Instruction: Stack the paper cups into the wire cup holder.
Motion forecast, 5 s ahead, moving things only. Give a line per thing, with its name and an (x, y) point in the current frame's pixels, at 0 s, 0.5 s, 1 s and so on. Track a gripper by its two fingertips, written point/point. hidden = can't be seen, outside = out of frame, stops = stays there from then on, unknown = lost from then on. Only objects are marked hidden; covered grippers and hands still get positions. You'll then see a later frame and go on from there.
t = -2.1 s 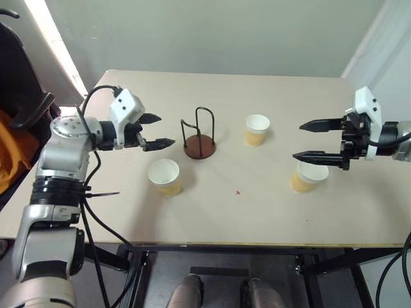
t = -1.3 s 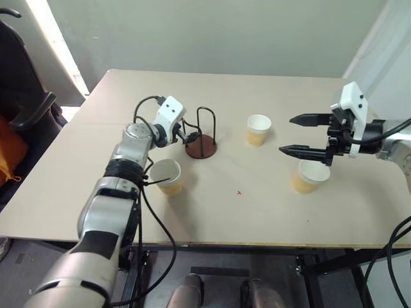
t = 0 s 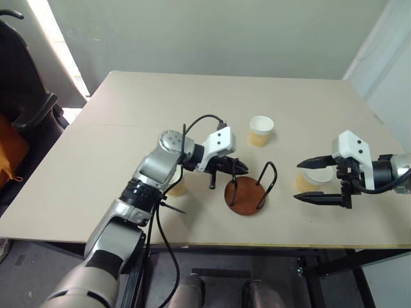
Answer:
wire cup holder with wooden base: (248, 189) (247, 189) (246, 191) (244, 191) (243, 191) (243, 191) (243, 191) (241, 191) stops
yellow and white paper cup: (315, 177) (315, 177) (315, 177) (312, 175) (303, 163) (270, 131) (255, 165) (242, 185) stops
yellow and white paper cup: (170, 179) (170, 179) (170, 179) (168, 179) (166, 180) (166, 180) (166, 180) (164, 180) (162, 181) stops
left gripper: (248, 169)/(248, 172) (243, 165)/(243, 175) (229, 153)/(232, 179) (217, 151)/(223, 179) (209, 153)/(219, 183) (204, 151)/(214, 180) (203, 150)/(213, 179) (200, 136)/(215, 161) (196, 123)/(215, 144) (194, 125)/(213, 147) (197, 129)/(212, 155)
right gripper: (297, 166)/(293, 196) (301, 166)/(297, 196) (310, 162)/(304, 191) (310, 168)/(304, 185) (305, 164)/(297, 173) (282, 134)/(272, 148) (265, 159)/(264, 174) (261, 134)/(264, 159) (259, 117)/(253, 137) (257, 127)/(253, 137) (262, 128)/(259, 135)

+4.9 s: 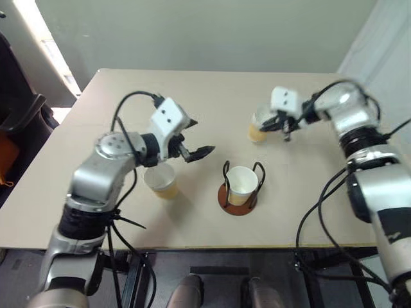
yellow and white paper cup: (241, 185) (236, 186) (236, 184) (234, 184) (234, 184) (234, 184) (236, 184) (241, 184) (245, 186) (249, 188) (250, 189)
yellow and white paper cup: (261, 124) (248, 144) (247, 157) (234, 179) (234, 179) (234, 179) (237, 179) (242, 179) (247, 182) (250, 184) (251, 184)
yellow and white paper cup: (162, 181) (157, 182) (157, 182) (155, 181) (155, 181) (155, 181) (160, 180) (238, 106) (252, 153) (254, 168) (253, 179)
left gripper: (198, 123)/(215, 148) (191, 155)/(198, 185) (193, 159)/(198, 190) (172, 161)/(175, 192) (159, 177)/(155, 209) (161, 182)/(159, 201) (162, 184)/(164, 190) (232, 113)/(237, 126) (247, 161)/(245, 169) (249, 173)/(245, 181) (250, 175)/(238, 184)
right gripper: (263, 124)/(259, 130) (258, 146)/(256, 155) (252, 162)/(252, 169) (234, 146)/(254, 180) (202, 135)/(197, 167) (214, 135)/(209, 167) (275, 152)/(275, 184) (313, 158)/(312, 194) (325, 164)/(320, 200) (330, 165)/(322, 202) (329, 163)/(320, 199)

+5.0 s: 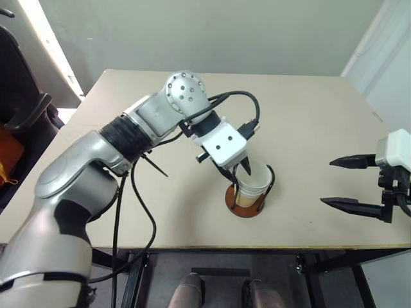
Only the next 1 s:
yellow and white paper cup: (253, 179) (247, 178) (245, 177)
left gripper: (250, 175)/(238, 184) (189, 167)/(185, 179) (161, 177)/(162, 188)
right gripper: (329, 163)/(320, 199) (321, 150)/(313, 179) (308, 151)/(304, 179)

